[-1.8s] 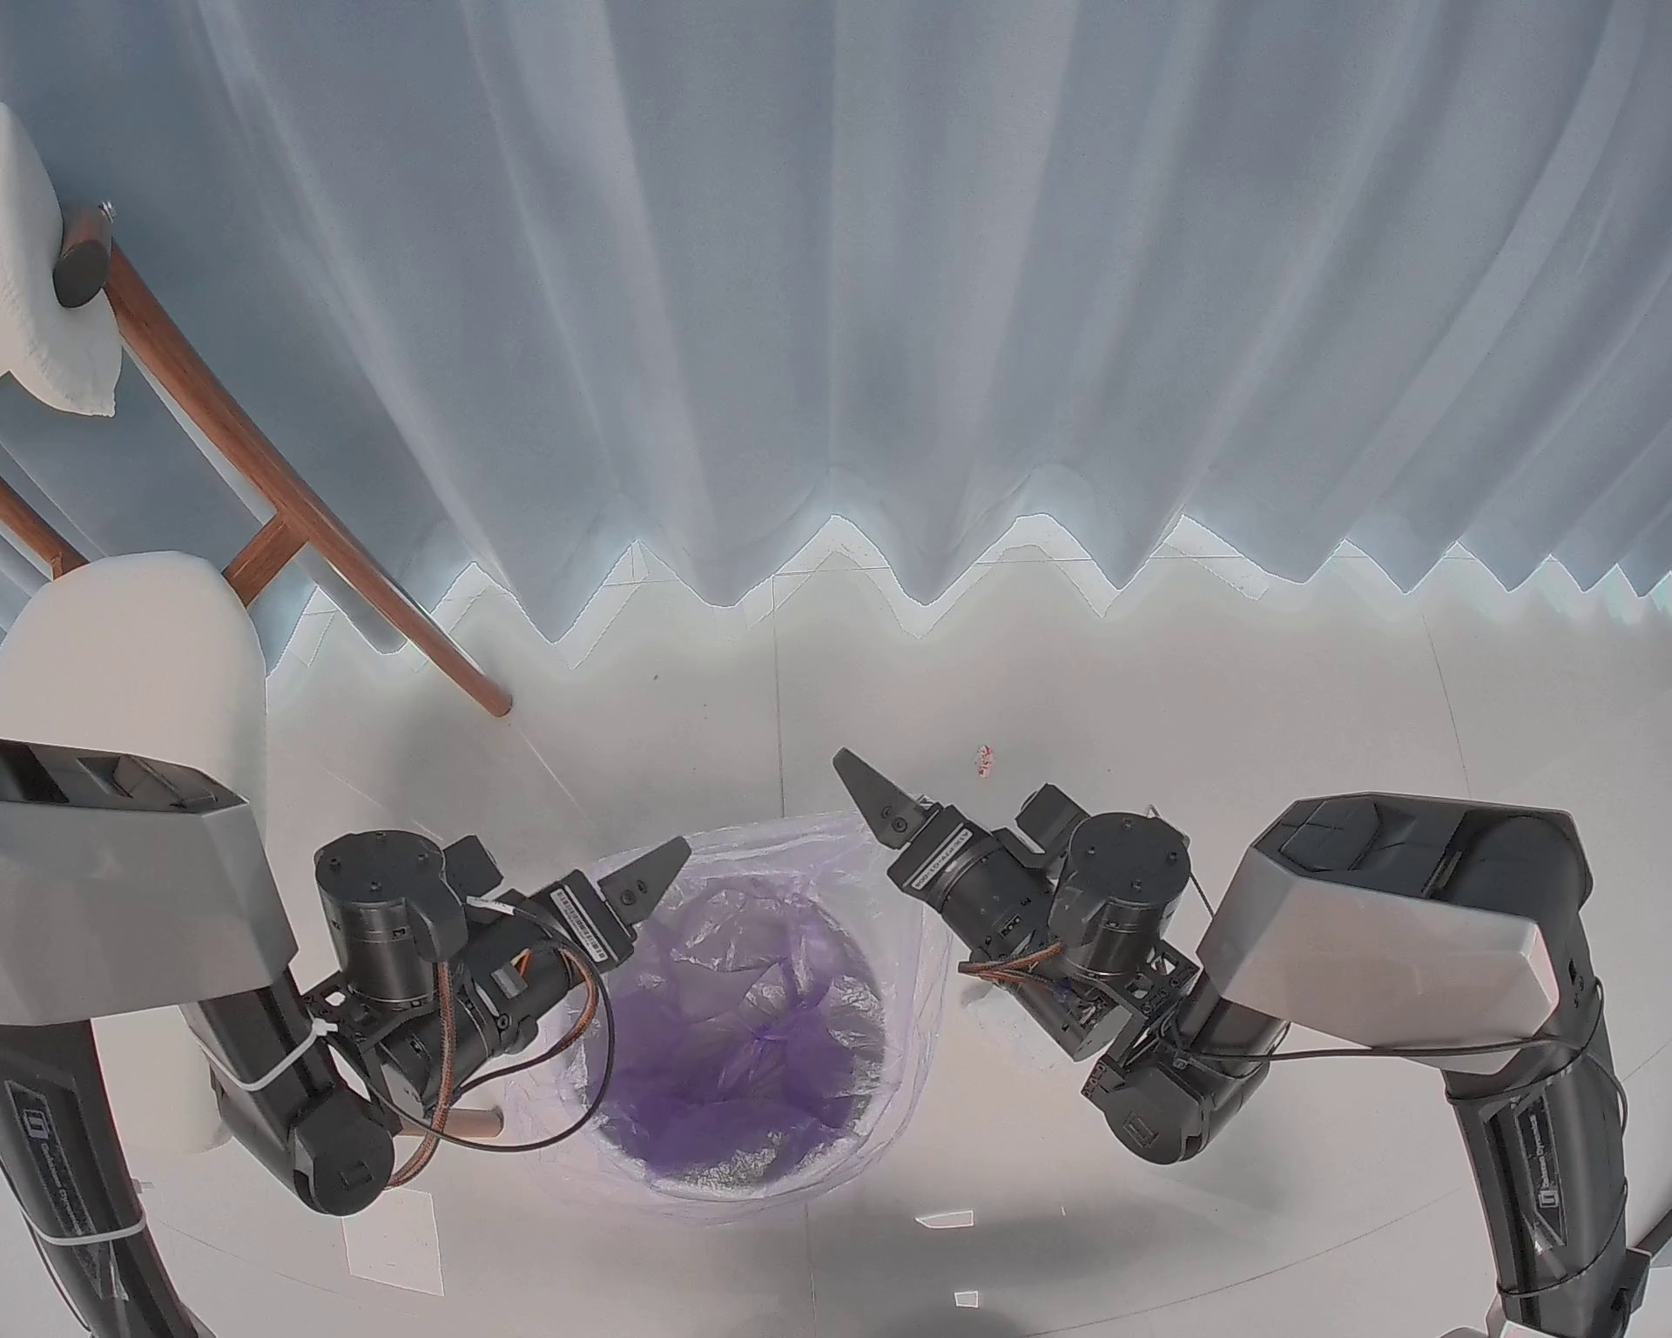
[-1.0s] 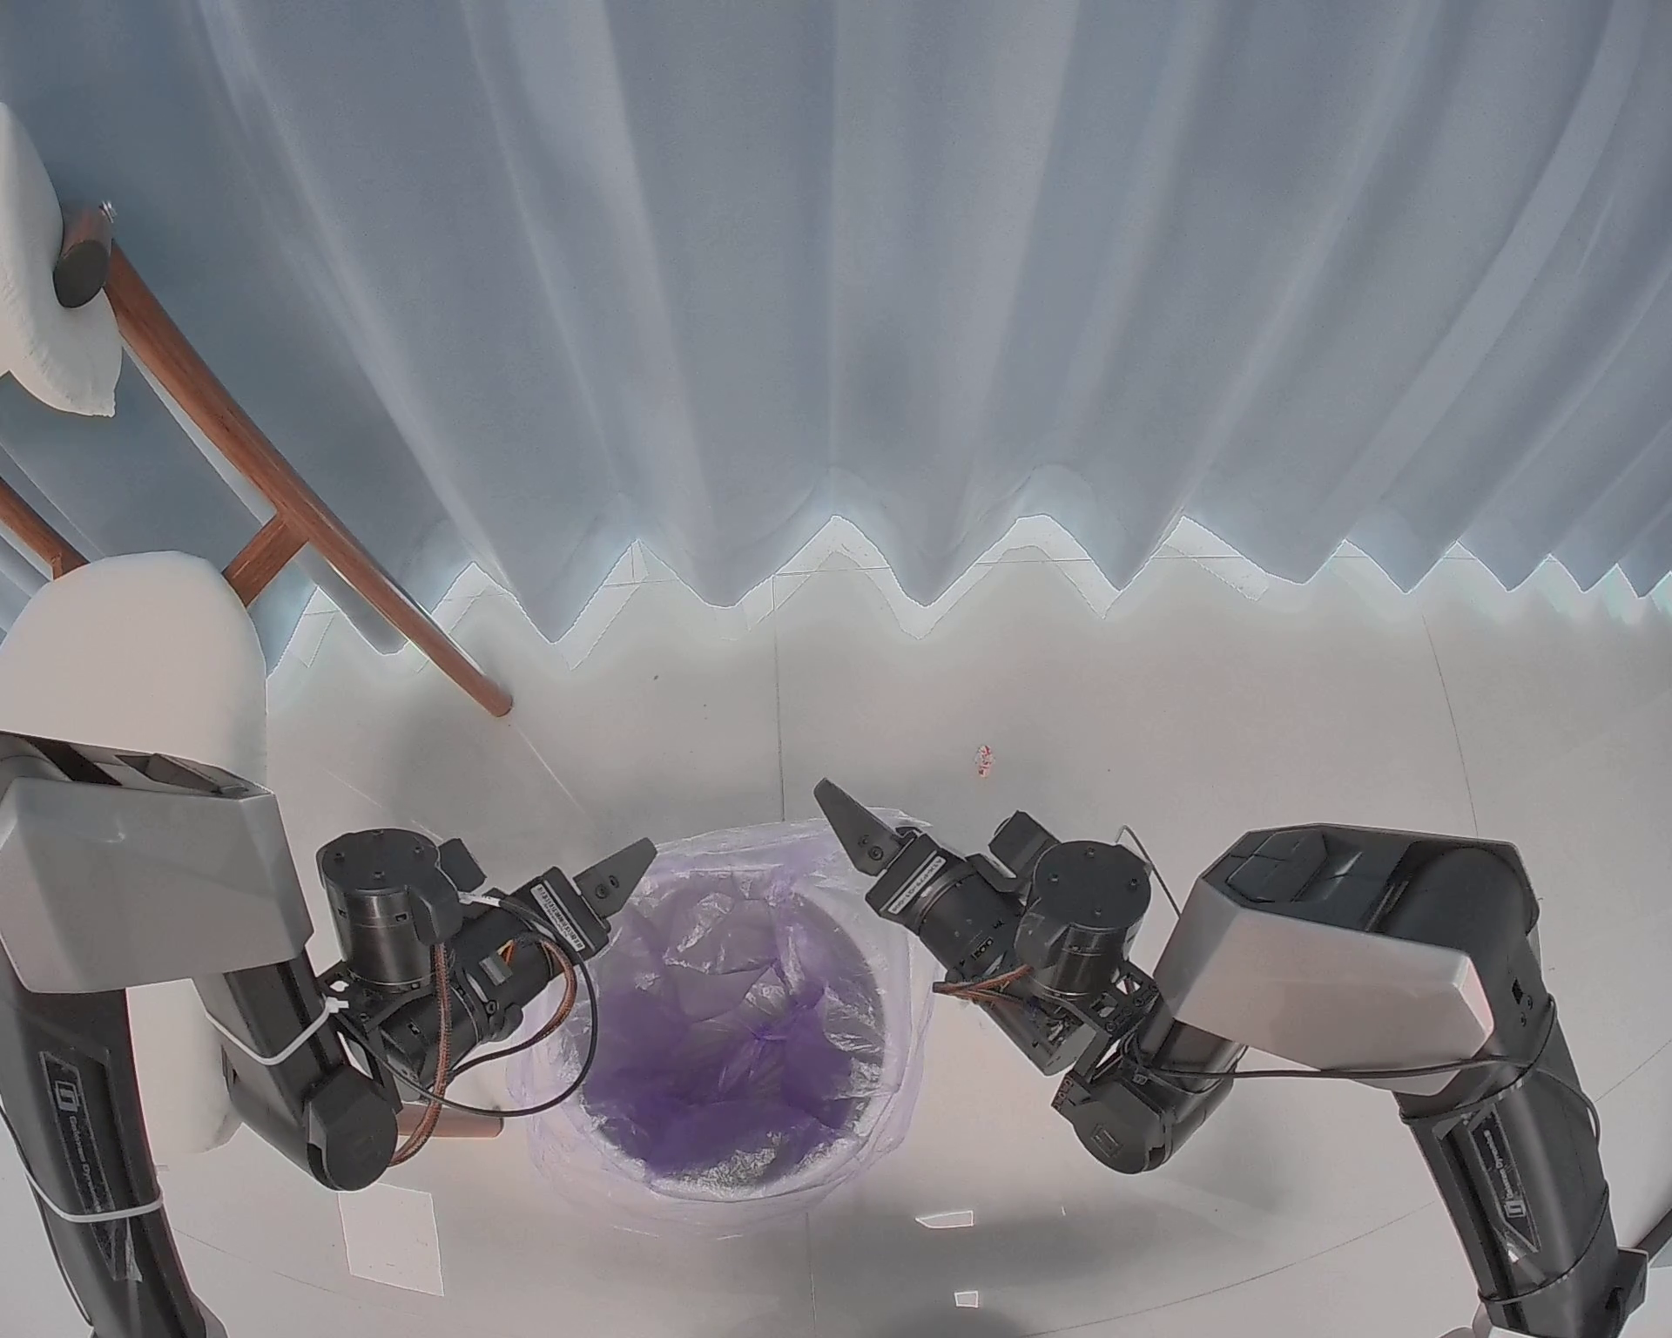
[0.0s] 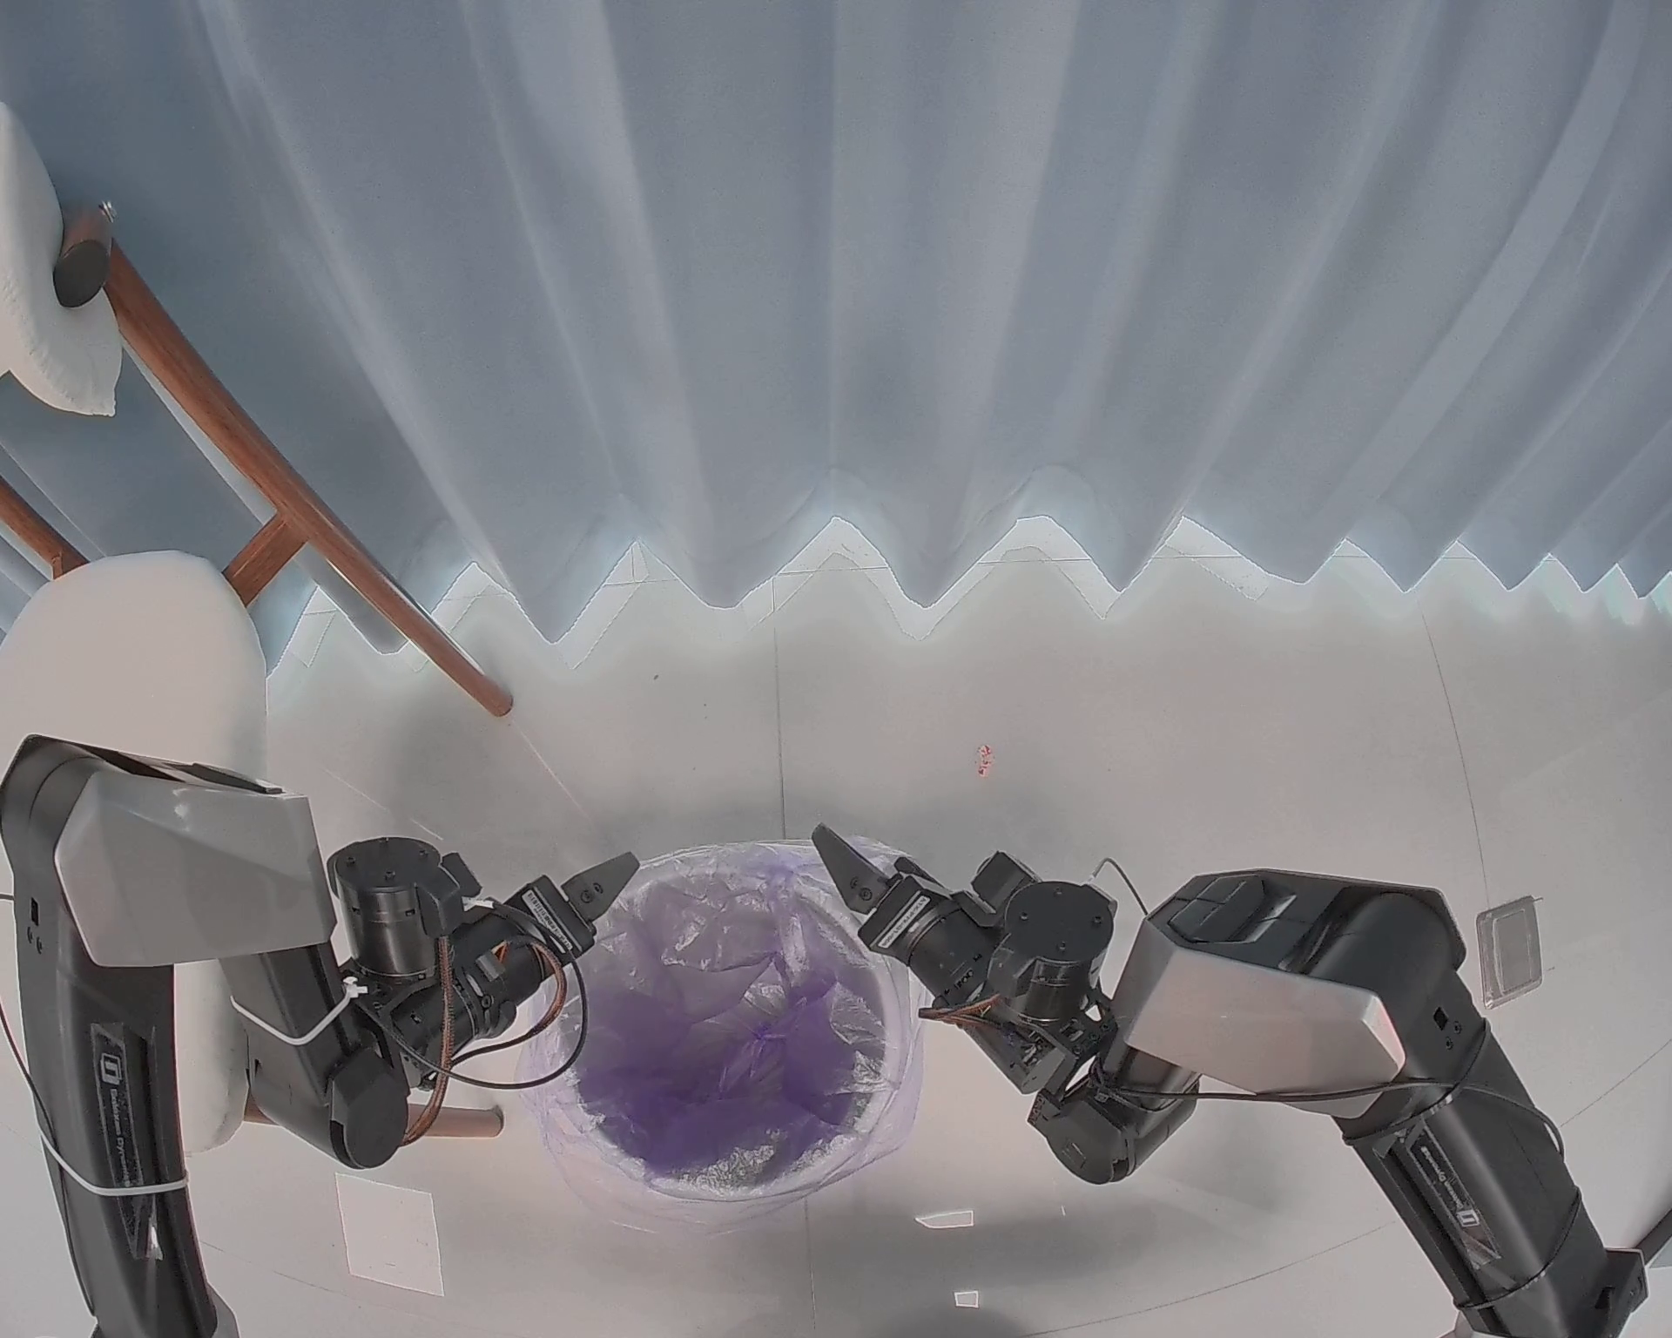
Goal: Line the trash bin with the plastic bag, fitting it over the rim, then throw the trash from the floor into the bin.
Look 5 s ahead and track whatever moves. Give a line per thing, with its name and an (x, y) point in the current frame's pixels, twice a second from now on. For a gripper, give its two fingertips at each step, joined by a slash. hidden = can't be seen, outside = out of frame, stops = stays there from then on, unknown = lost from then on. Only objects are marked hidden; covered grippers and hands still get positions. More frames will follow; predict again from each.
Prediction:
purple plastic bag: (726, 1030) (720, 1035) (715, 1035) (713, 1033) (713, 1027) (719, 959) (724, 864) (722, 828) stops
round trash bin: (726, 1030) (723, 1032) (718, 1032) (715, 1031) (714, 1024) (716, 954) (720, 858) (720, 820) stops
crumpled white tissue: hidden hidden hidden hidden (1029, 996) (1032, 941) (1033, 865) (1032, 837) stops
robot's left gripper: (555, 923)/(631, 867) (564, 931)/(632, 866) (567, 939)/(635, 875) (554, 876)/(619, 806) (554, 855)/(620, 787) (565, 875)/(632, 812) (558, 902)/(634, 852) (498, 905)/(581, 867) (481, 942)/(580, 919) (468, 945)/(565, 917) (462, 942)/(556, 912)
robot's right gripper: (820, 840)/(897, 872) (825, 856)/(902, 886) (827, 864)/(902, 894) (833, 816)/(911, 854) (847, 779)/(929, 826) (821, 857)/(912, 888) (838, 874)/(926, 903) (852, 881)/(937, 911) (846, 893)/(931, 920) (843, 901)/(929, 928) (843, 906)/(928, 932)

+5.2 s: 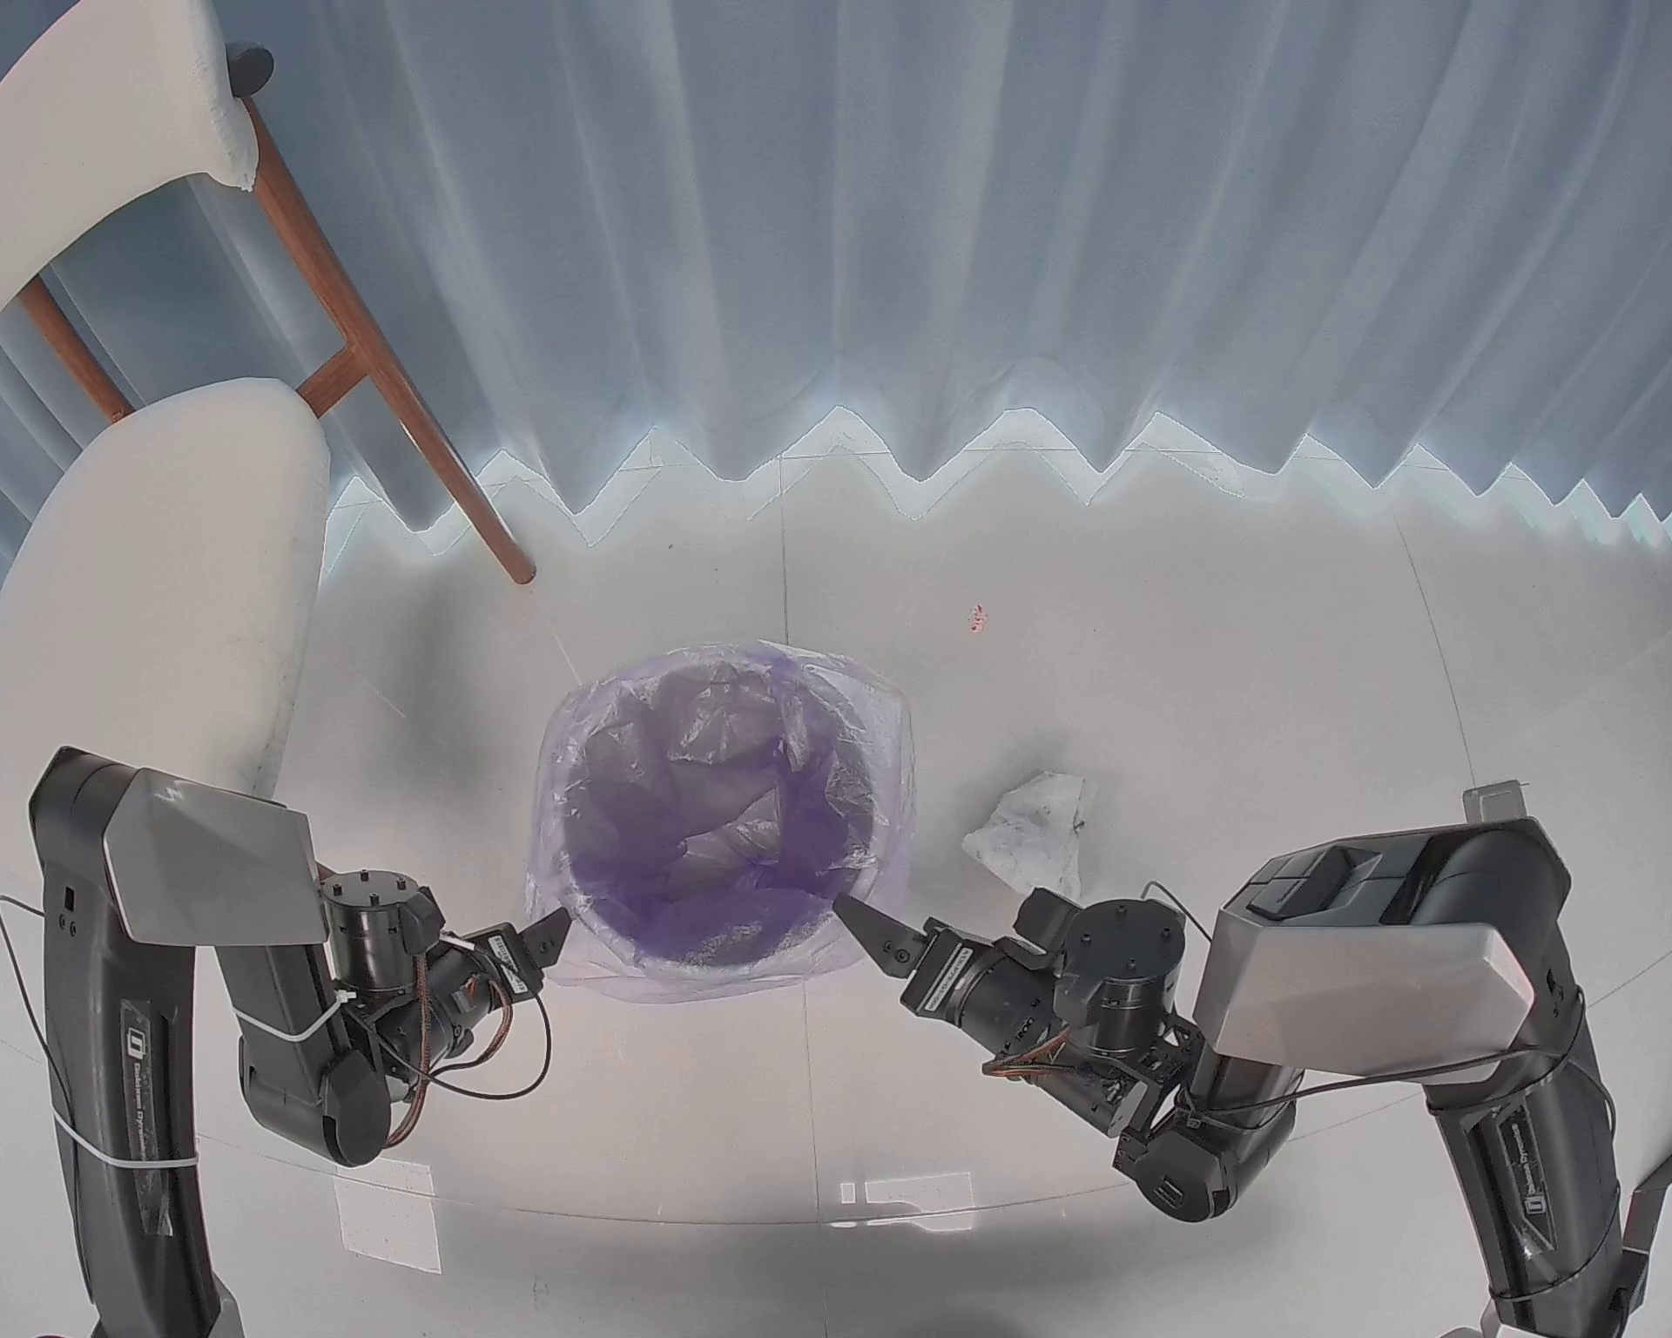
purple plastic bag: (721, 821) (724, 826) (750, 849) (740, 823) (730, 812) (721, 810) (721, 810) (721, 810) (725, 811) (733, 818) (726, 826)
round trash bin: (718, 818) (721, 818) (755, 852) (740, 818) (725, 806) (713, 807) (713, 807) (713, 807) (717, 810) (725, 817) (717, 823)
robot's left gripper: (470, 950)/(563, 920) (478, 979)/(570, 948) (473, 990)/(565, 959) (493, 956)/(582, 914) (484, 905)/(570, 865) (484, 903)/(578, 875) (503, 929)/(601, 905) (519, 943)/(621, 922) (526, 951)/(630, 932) (527, 961)/(634, 943) (529, 964)/(636, 946)
robot's right gripper: (841, 909)/(927, 935) (838, 933)/(926, 952) (860, 936)/(946, 953) (808, 913)/(897, 937) (802, 874)/(888, 910) (888, 890)/(976, 903) (870, 865)/(951, 897) (819, 887)/(904, 915) (832, 886)/(914, 915) (867, 876)/(947, 905) (869, 865)/(949, 895)

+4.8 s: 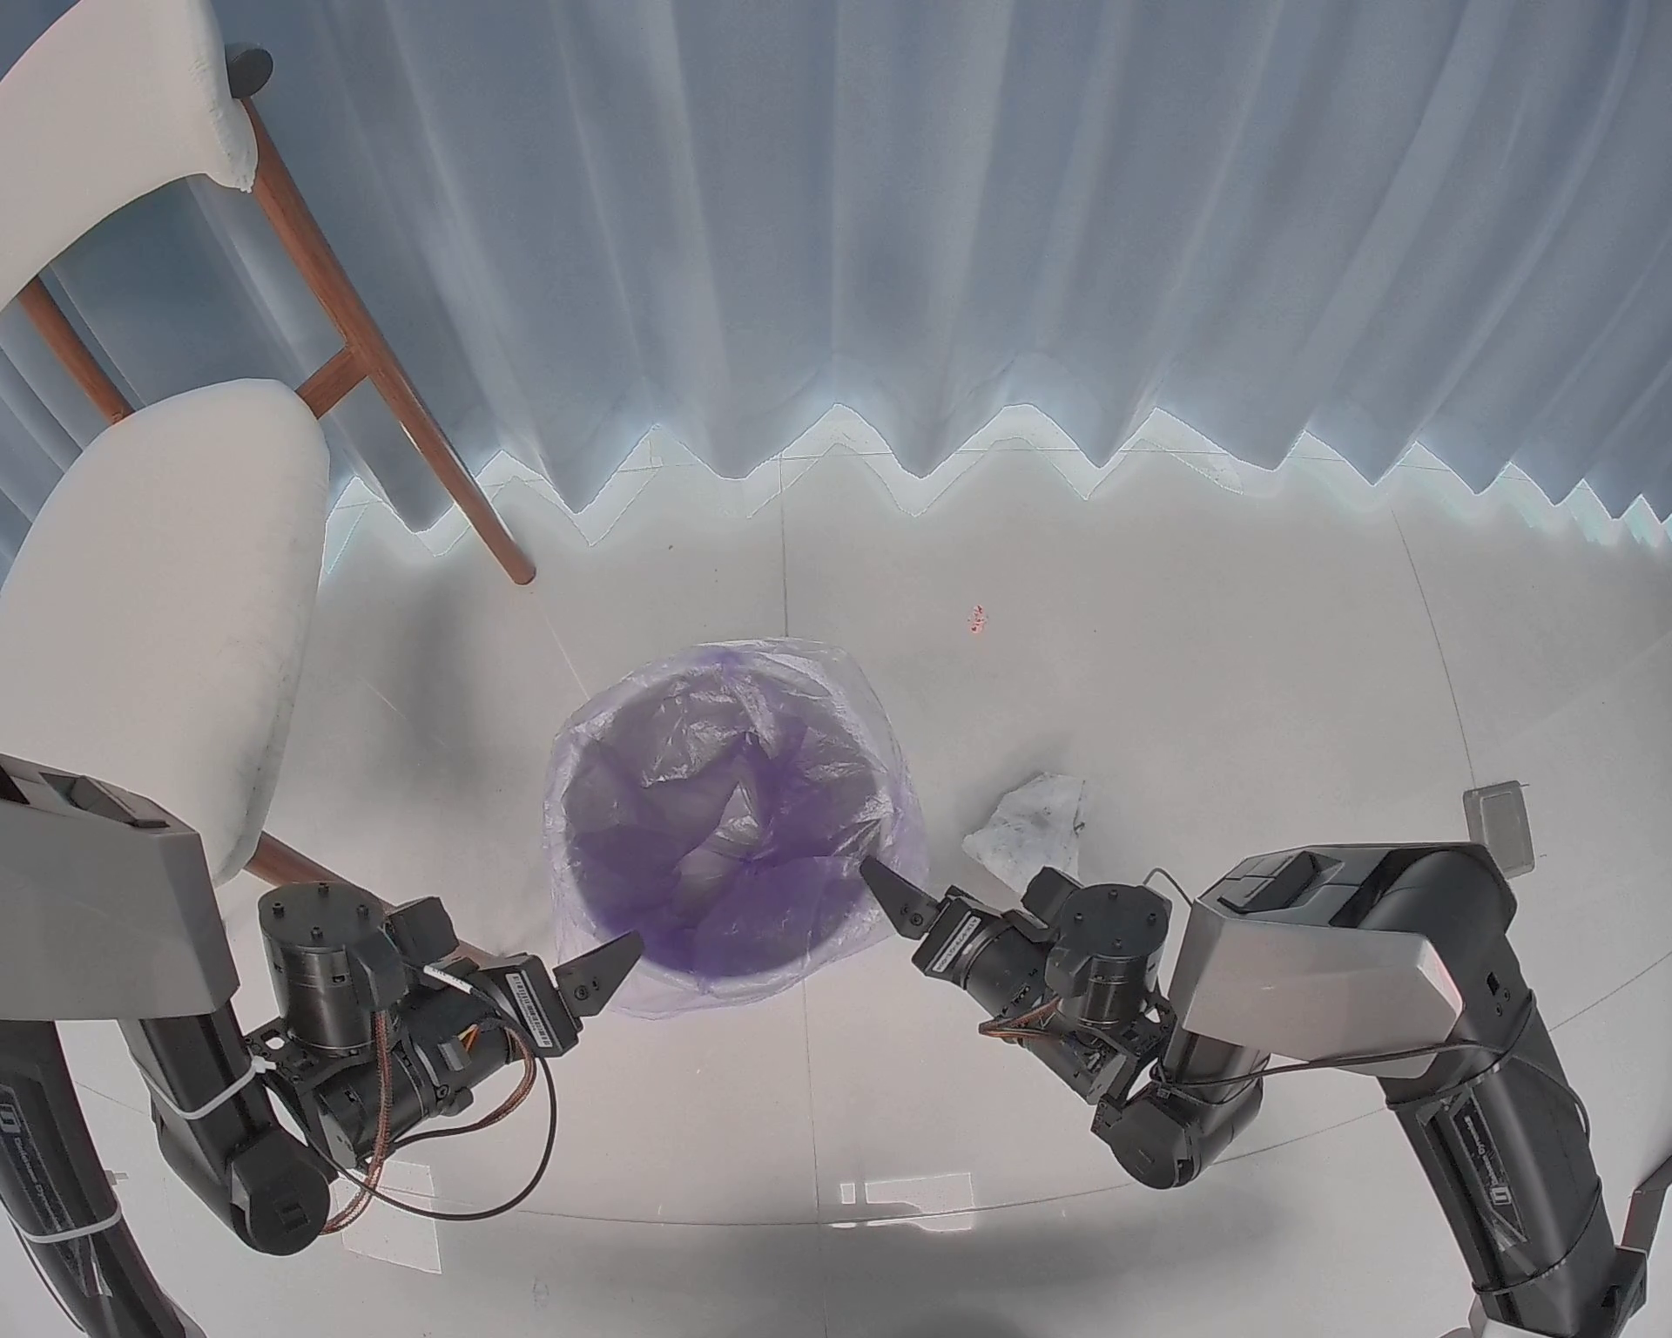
robot's left gripper: (528, 964)/(635, 946) (529, 965)/(636, 948) (533, 969)/(640, 952) (534, 969)/(642, 952) (534, 969)/(643, 952) (537, 969)/(647, 953) (537, 963)/(647, 946) (533, 927)/(640, 906) (443, 653)/(529, 616) (325, 448)/(353, 396) (288, 541)/(285, 524)
robot's right gripper: (868, 873)/(948, 902) (876, 854)/(956, 886) (894, 852)/(973, 880) (882, 872)/(963, 894) (882, 886)/(969, 901) (882, 914)/(974, 932) (885, 861)/(972, 885) (883, 843)/(952, 888) (856, 849)/(939, 875) (939, 803)/(1040, 815) (982, 847)/(1093, 840)

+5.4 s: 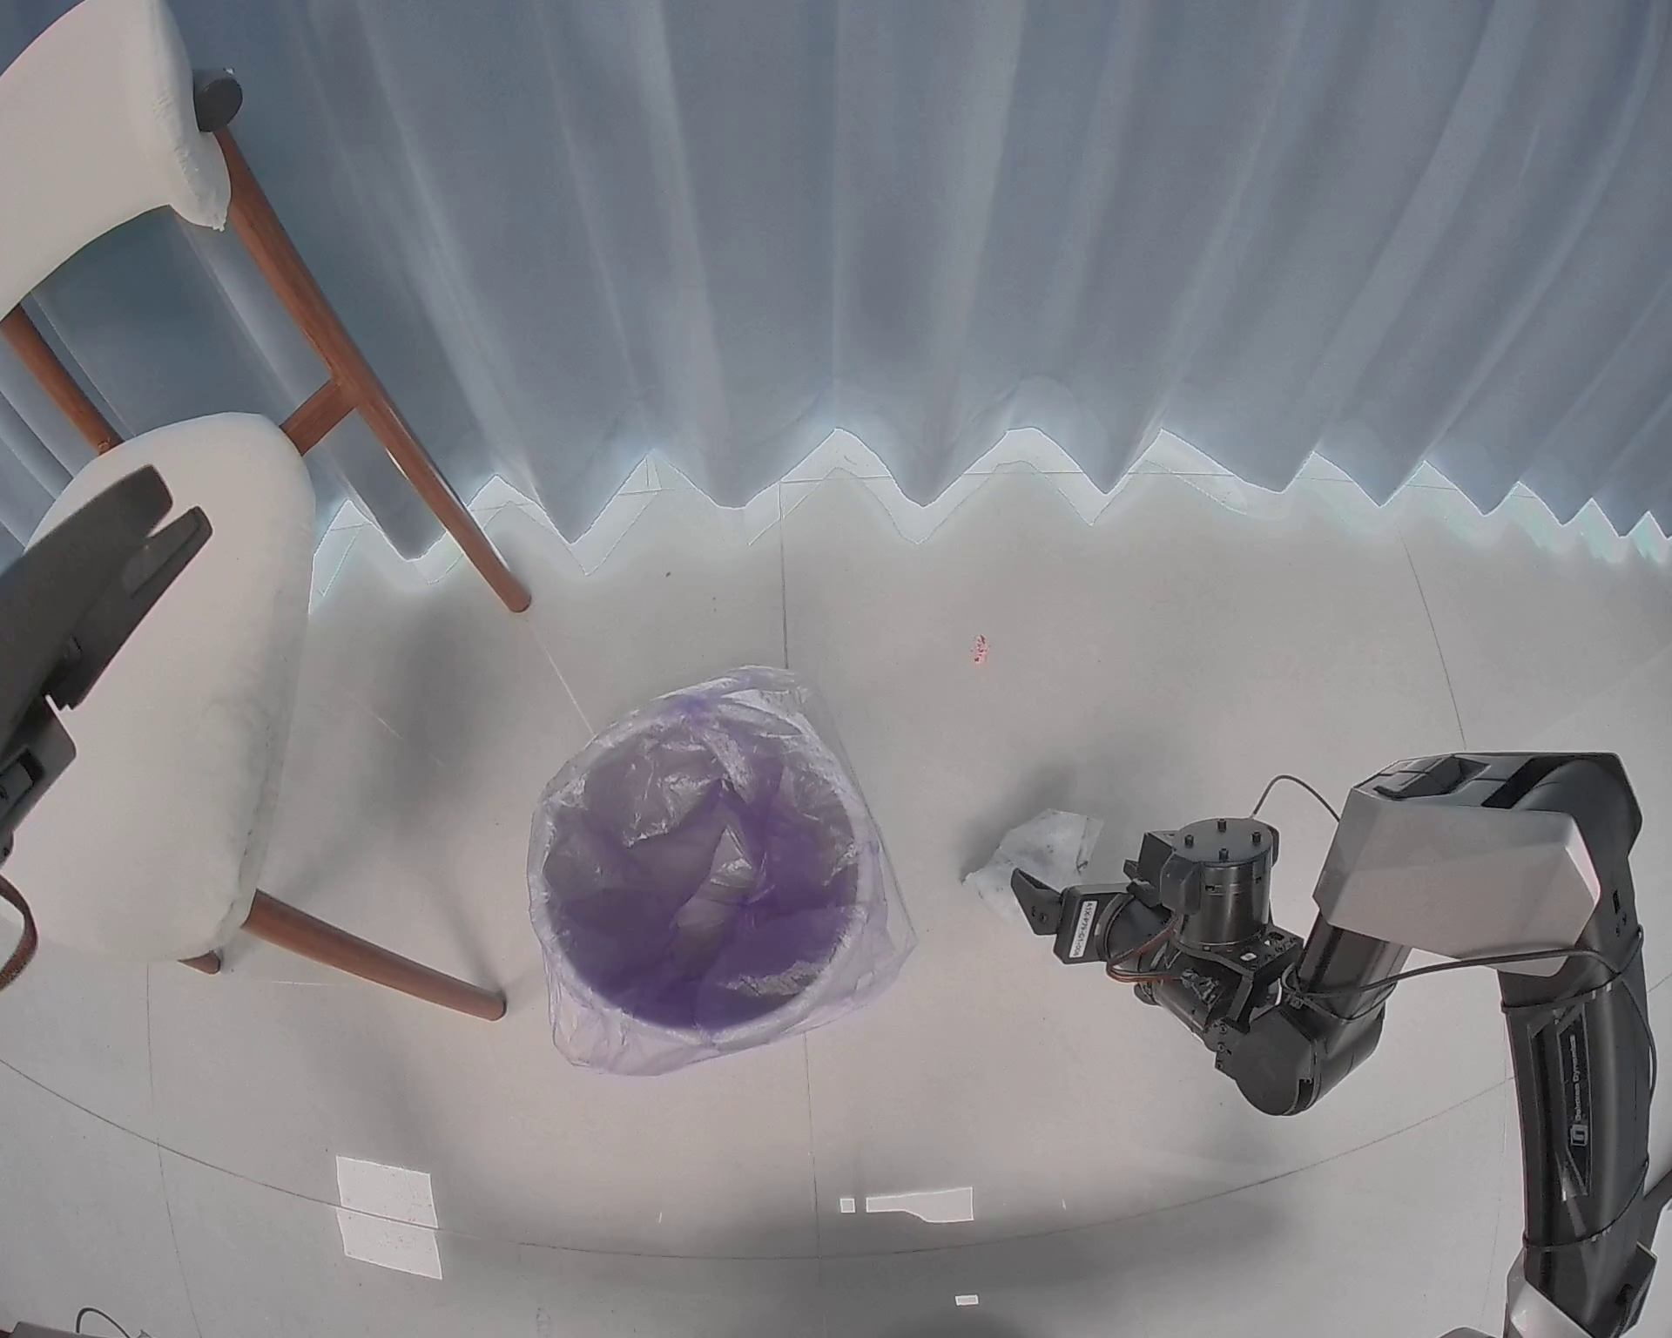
purple plastic bag: (711, 875) (708, 915) (626, 918) (592, 926) (588, 928) (589, 903) (594, 843) (596, 826) (596, 826) (605, 836) (654, 885)
round trash bin: (703, 873) (698, 914) (612, 920) (576, 928) (572, 930) (573, 905) (578, 839) (580, 821) (580, 821) (590, 831) (640, 885)
crumpled white tissue: (1035, 870) (1039, 905) (969, 916) (938, 926) (935, 928) (935, 907) (935, 852) (935, 841) (931, 841) (912, 835) (863, 817)
robot's left gripper: (195, 513)/(145, 483) (169, 438)/(66, 357) (159, 440)/(65, 365) (199, 527)/(105, 508) (233, 549)/(178, 522) (265, 561)/(207, 508) (250, 545)/(189, 488) (250, 553)/(190, 500) (249, 551)/(188, 498) (258, 585)/(209, 557) (275, 651)/(258, 680)
robot's right gripper: (1020, 883)/(1125, 877) (1014, 896)/(1117, 889) (992, 892)/(1094, 885) (955, 903)/(1056, 897) (936, 898)/(1034, 905) (927, 884)/(1023, 893) (913, 853)/(1009, 864) (938, 862)/(964, 865) (952, 846)/(960, 848) (947, 858)/(956, 860) (917, 779)/(927, 777)

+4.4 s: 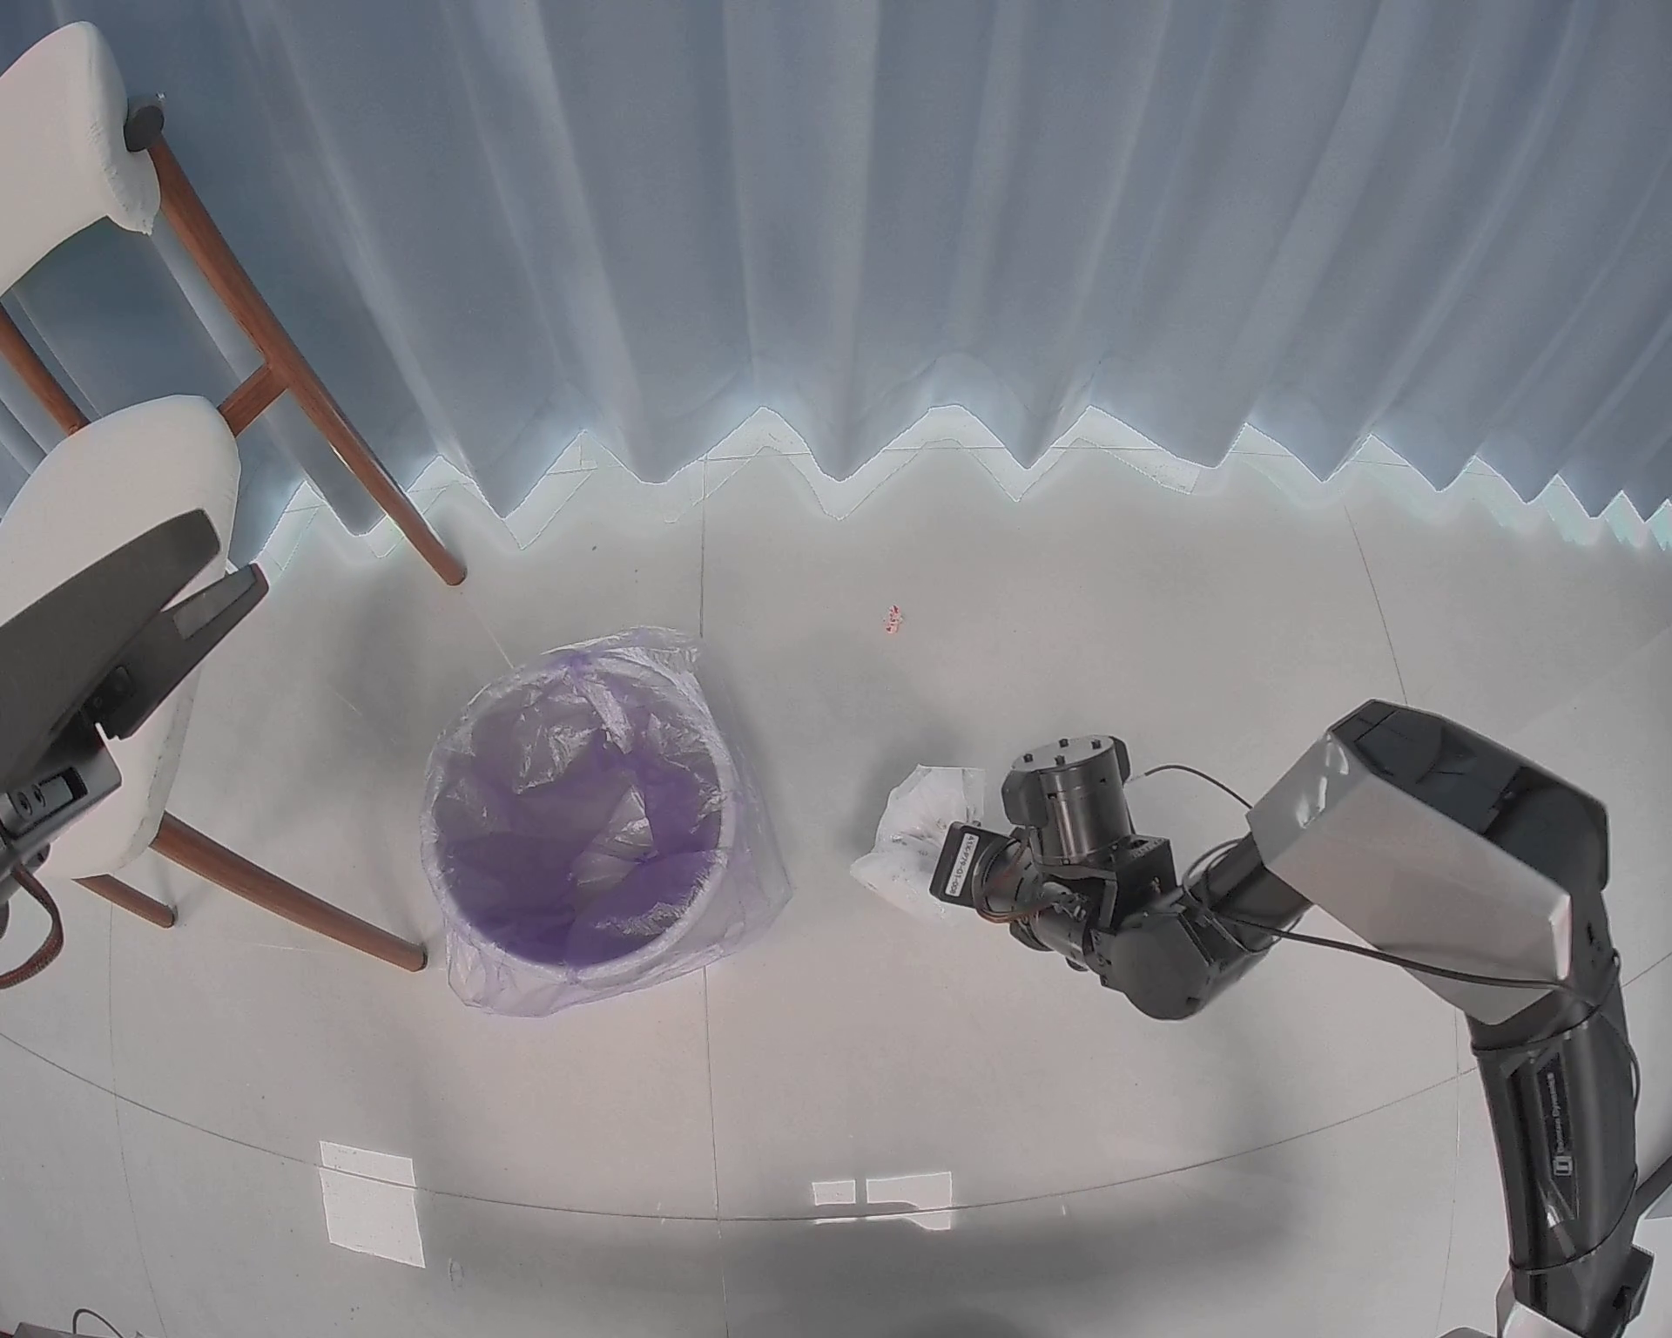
purple plastic bag: (596, 826) (644, 875) (692, 925) (725, 948) (758, 971) (773, 977) (778, 973) stops
round trash bin: (580, 821) (630, 874) (679, 928) (716, 951) (753, 973) (772, 981) (779, 977) stops
crumpled white tissue: (922, 839) (873, 821) (823, 802) (787, 888) (751, 974) (742, 1005) (752, 998) (762, 991) stops
robot's left gripper: (255, 574)/(200, 536) (271, 635)/(243, 645) (332, 729)/(344, 785) (366, 764)/(388, 825) (390, 803)/(414, 878) (402, 820)/(427, 903) (405, 827)/(431, 911) (407, 834)/(434, 920) (407, 844)/(441, 942) (365, 829)/(433, 921) (252, 793)/(331, 859)
robot's right gripper: (951, 857)/(960, 859) (926, 779)/(936, 777) (865, 819)/(876, 816) (790, 947)/(800, 944) (765, 999)/(776, 997) (776, 1019)/(786, 1017) (782, 996)/(797, 994) (724, 1003)/(844, 988) (719, 955)/(844, 945) (730, 774)/(875, 776) (869, 626)/(1042, 599)

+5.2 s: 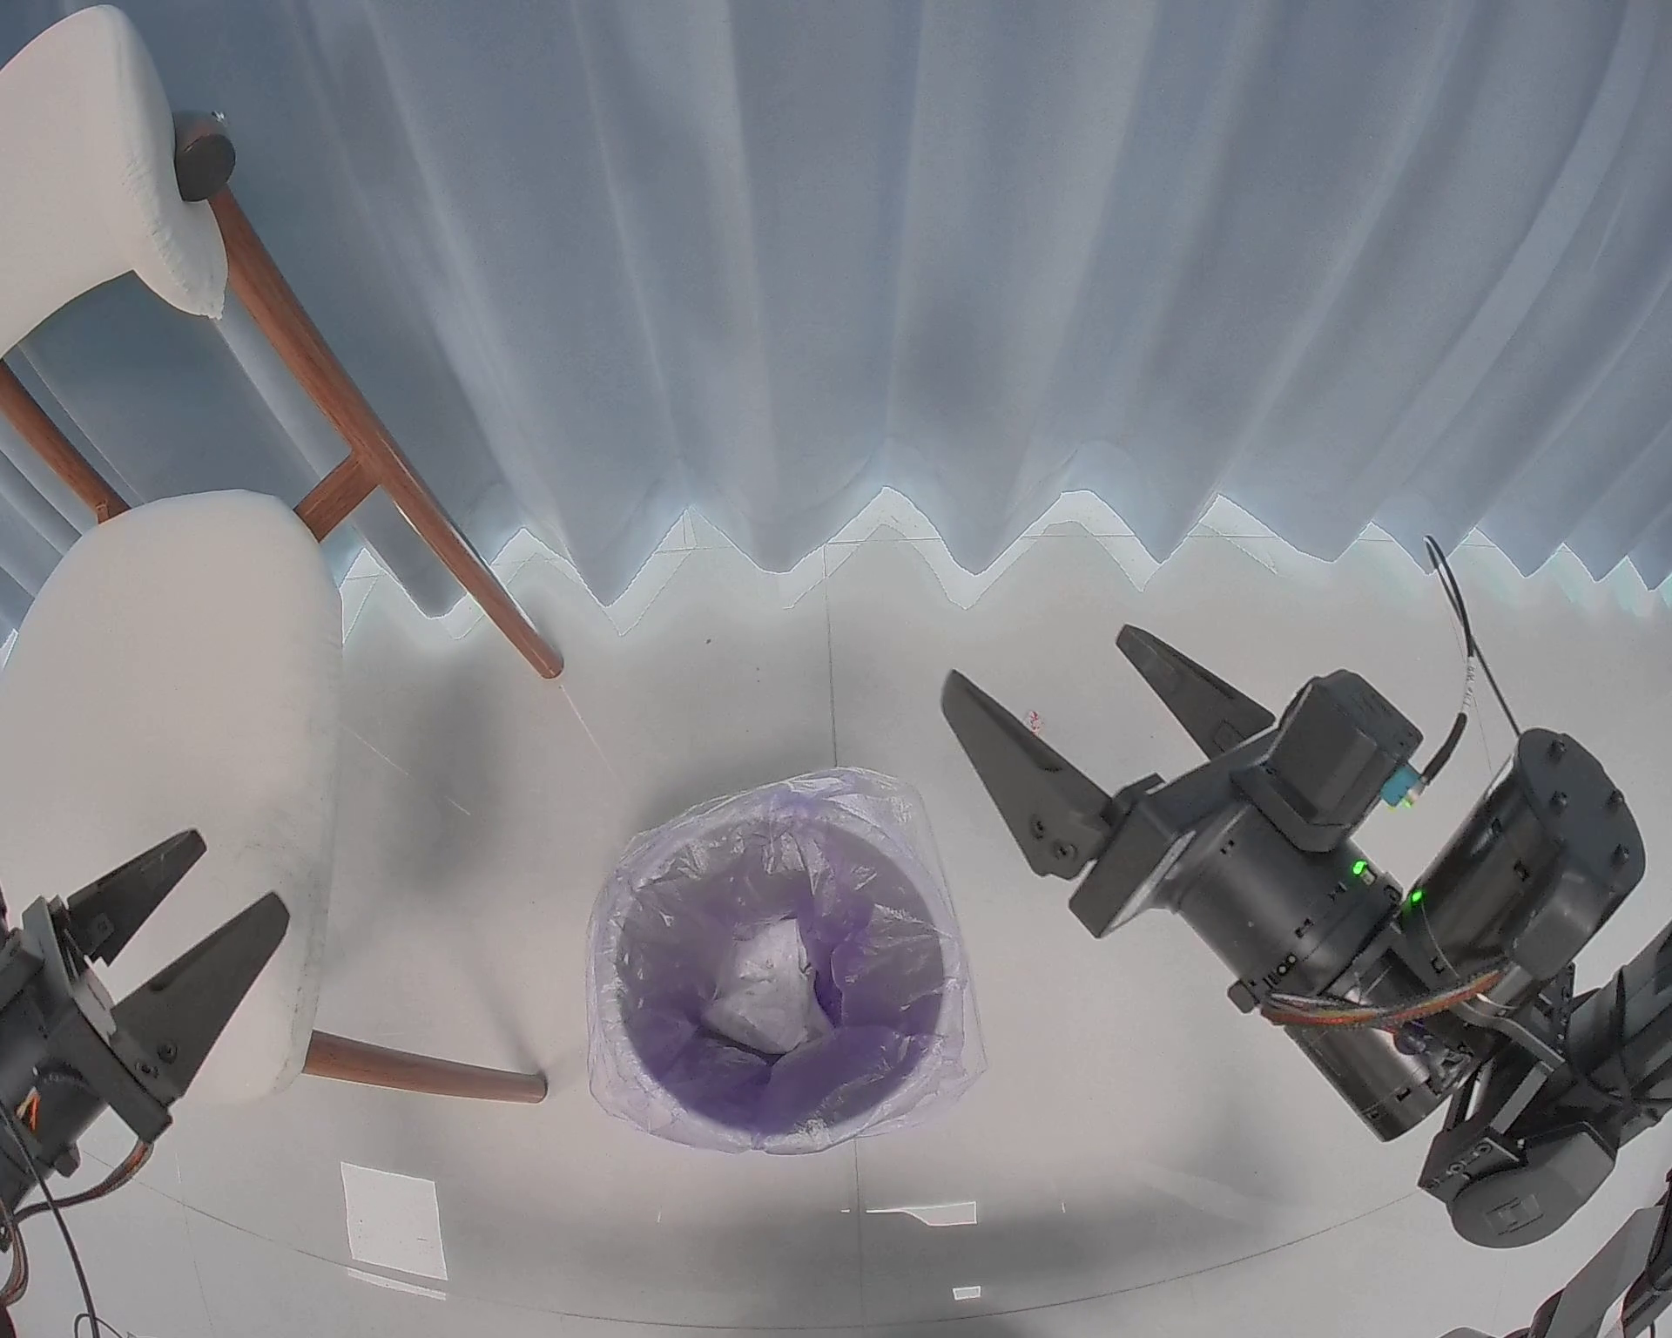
robot's left gripper: (197, 840)/(273, 906) (132, 1048)/(217, 1147) (92, 1121)/(219, 1202) (98, 1129)/(227, 1213) (110, 1141)/(237, 1222) stops
robot's right gripper: (953, 701)/(1119, 654) (1116, 736)/(1269, 694) (1274, 571)/(1404, 559) (1411, 728)/(1512, 671) (1447, 930)/(1561, 854) (1496, 1129)/(1604, 1054) (1515, 1180)/(1613, 1079) (1593, 1100)/outside (1533, 1162)/(1627, 1077) (1586, 1110)/outside (1547, 1158)/(1635, 1071)

